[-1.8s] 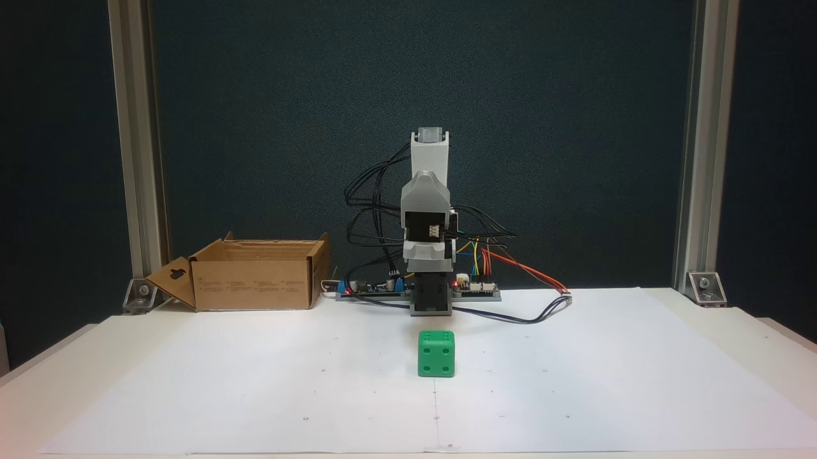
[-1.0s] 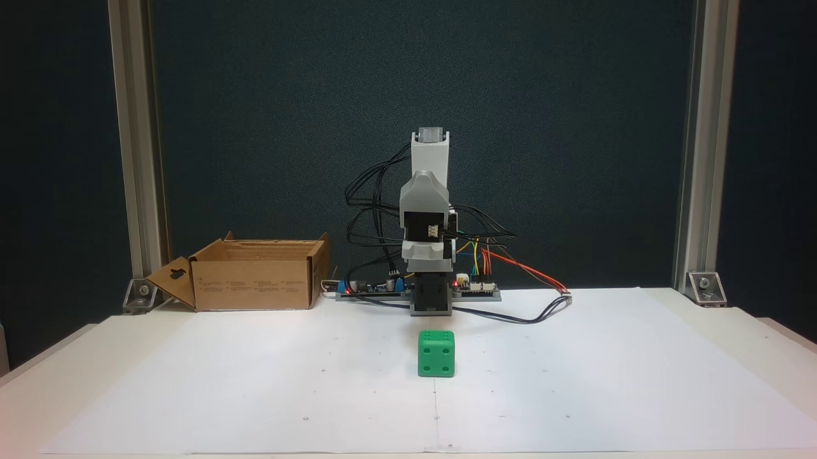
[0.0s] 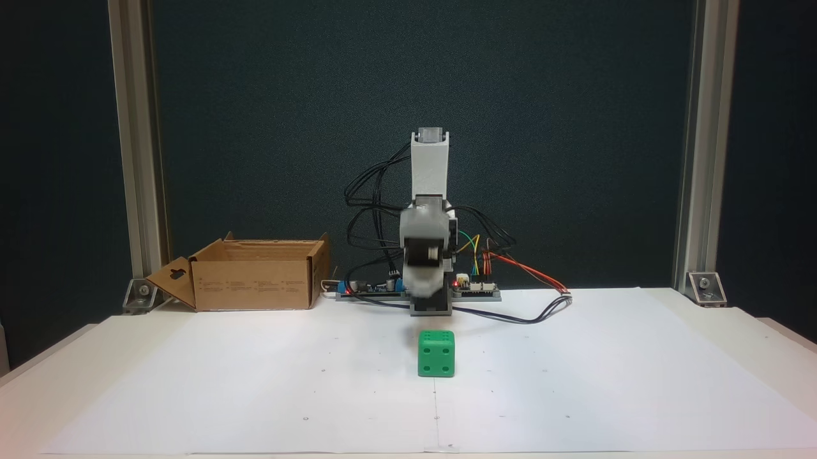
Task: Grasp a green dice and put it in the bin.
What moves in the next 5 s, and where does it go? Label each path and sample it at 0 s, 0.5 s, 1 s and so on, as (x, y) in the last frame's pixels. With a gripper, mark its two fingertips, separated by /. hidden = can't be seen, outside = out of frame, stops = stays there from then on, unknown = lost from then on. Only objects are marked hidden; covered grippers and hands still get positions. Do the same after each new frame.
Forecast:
gripper: (429, 203)/(429, 259) (426, 229)/(426, 281) (424, 216)/(425, 262) (437, 238)/(436, 256) (434, 273)/(438, 278) (434, 304)/(439, 299) (434, 302)/(439, 290) (434, 320)/(439, 305) (434, 320)/(439, 306) (434, 330)/(439, 313) (434, 349)/(439, 332)

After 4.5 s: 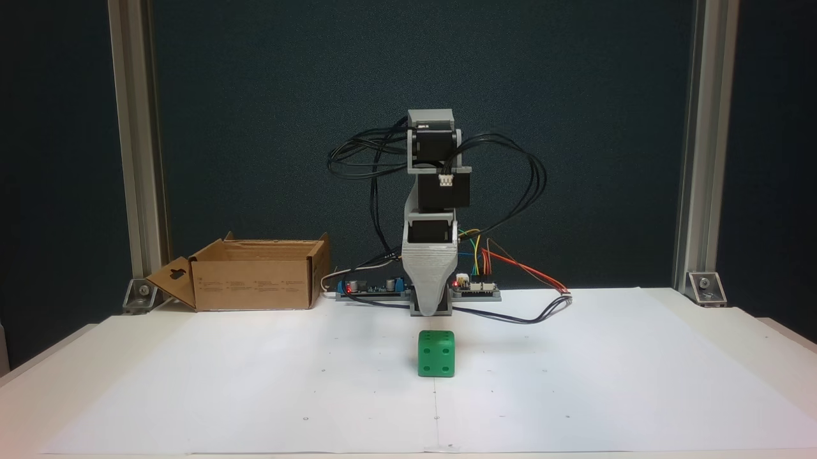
green dice: (437, 353) (437, 353) (437, 353) (437, 353) (437, 352) (437, 351) (402, 313) (358, 266) (309, 226) (267, 227) (269, 245)
gripper: (434, 328)/(439, 312) (434, 348)/(439, 331) (434, 360)/(439, 342) (435, 380)/(440, 359) (434, 392)/(439, 374) (437, 388)/(439, 376) (427, 308)/(431, 306) (398, 258)/(407, 259) (265, 228)/(287, 233) (249, 231)/(269, 235) (240, 249)/(270, 252)

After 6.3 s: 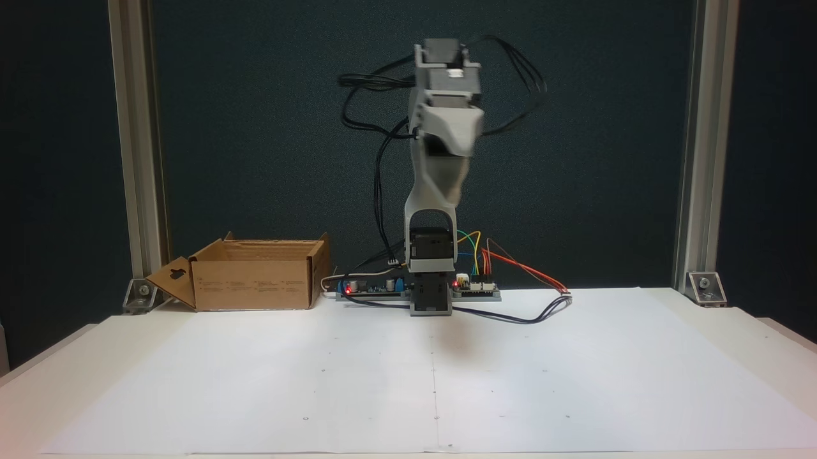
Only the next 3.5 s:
gripper: (470, 154)/(457, 193) (444, 215)/(443, 254) (436, 210)/(437, 260) (430, 198)/(432, 253) (415, 207)/(418, 261) (432, 208)/(434, 261) (437, 203)/(439, 256) (436, 202)/(438, 255)

